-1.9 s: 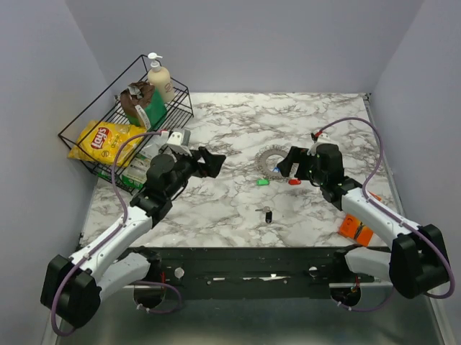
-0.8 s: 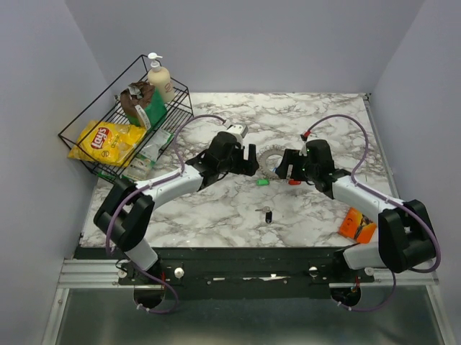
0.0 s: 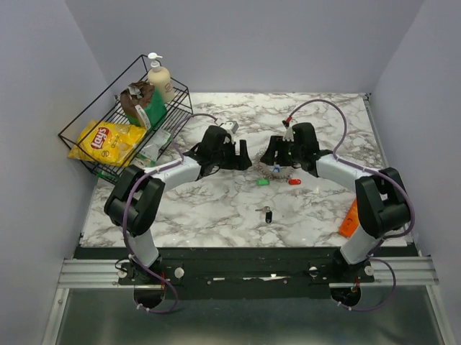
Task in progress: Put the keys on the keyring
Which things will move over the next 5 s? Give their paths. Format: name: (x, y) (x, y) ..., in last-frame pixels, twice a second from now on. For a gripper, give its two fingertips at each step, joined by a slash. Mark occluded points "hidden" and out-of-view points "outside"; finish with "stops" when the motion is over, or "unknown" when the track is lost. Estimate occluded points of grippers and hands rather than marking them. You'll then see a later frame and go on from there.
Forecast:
robot's left gripper: (234, 162)/(251, 164) (232, 164)/(247, 165) (231, 164)/(247, 166) (230, 166)/(246, 168) (227, 166)/(243, 169) stops
robot's right gripper: (261, 160)/(274, 160) (256, 158)/(266, 158) (254, 157)/(262, 157) (255, 160)/(262, 161) (255, 162)/(260, 163) (257, 165)/(260, 165) (259, 168)/(261, 169) stops

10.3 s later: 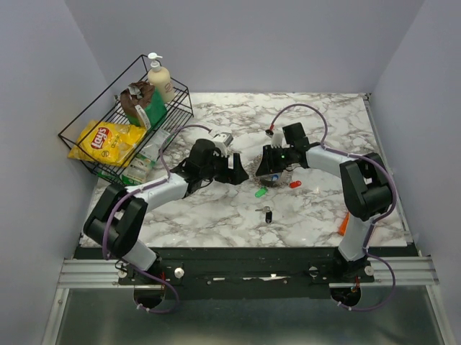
robot's left gripper: (232, 172)/(248, 176) (250, 183)/(250, 183) (253, 184)/(253, 184) (254, 183)/(254, 183) (254, 183)/(254, 183) (254, 183)/(254, 183) (254, 183)/(254, 183) (244, 181)/(247, 181) (243, 173)/(245, 173) (248, 179)/(248, 179) (251, 181)/(251, 181)

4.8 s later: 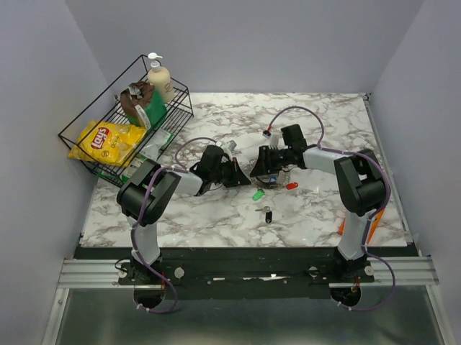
large metal keyring with coloured key tags: (269, 172) (269, 172) (269, 172) (269, 173) (270, 173) (270, 172) (262, 162) (250, 154) (247, 162) (242, 169) (236, 172)
robot's left gripper: (250, 182)/(250, 182) (253, 182)/(253, 182) (251, 181)/(251, 181) (251, 181)/(251, 181) (252, 181)/(252, 181) (246, 170)/(249, 170) (230, 147)/(240, 147) (226, 147)/(235, 150) (229, 150)/(235, 154) (233, 150)/(236, 154) (228, 159)/(231, 162)
robot's right gripper: (250, 175)/(256, 175) (250, 177)/(255, 176) (250, 178)/(254, 178) (253, 181)/(255, 181) (256, 181)/(256, 181) (255, 172)/(255, 172) (253, 152)/(253, 152) (248, 146)/(248, 146) (245, 159)/(245, 159) (246, 160)/(246, 160) (239, 165)/(239, 165)

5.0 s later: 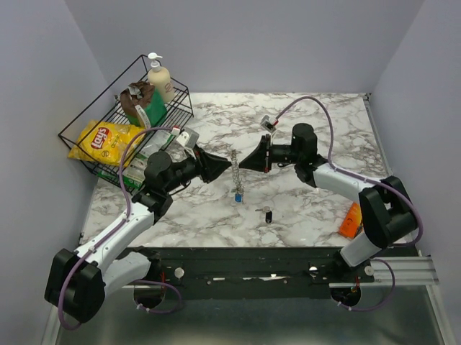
large metal keyring with coloured key tags: (236, 172) (232, 177) (232, 177) (232, 177) (233, 177) (233, 178) (233, 180) (234, 182) stops
robot's left gripper: (228, 159)/(231, 162) (227, 166)/(230, 168) (230, 165)/(233, 168) (229, 168)/(233, 172) (228, 169)/(233, 172) (229, 167)/(233, 171) (230, 167)/(234, 171) (233, 171)/(235, 173) (232, 170)/(233, 171) stops
robot's right gripper: (239, 165)/(239, 165) (234, 173)/(234, 173) (233, 171)/(233, 171) (233, 171)/(233, 171) (233, 172)/(233, 172) (233, 173)/(233, 173) (233, 175)/(233, 175) (234, 175)/(234, 175) (235, 175)/(235, 175) (235, 174)/(235, 174) (242, 173)/(243, 166)

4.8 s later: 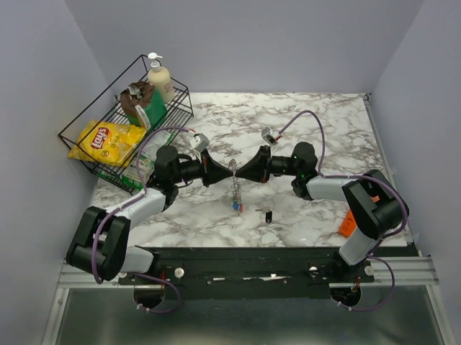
large metal keyring with coloured key tags: (235, 182) (236, 186) (236, 190) (237, 190) (236, 189) (235, 189) (234, 189) (233, 190) (235, 190) (239, 192) (239, 192)
robot's right gripper: (236, 174)/(236, 173) (246, 175)/(247, 163) (247, 175)/(246, 171) (244, 180)/(243, 178) (241, 182)/(241, 179) (241, 182)/(240, 179) (240, 181)/(240, 180) (240, 182)/(239, 178) (241, 181)/(240, 176) (240, 180)/(240, 179) (239, 180)/(239, 180)

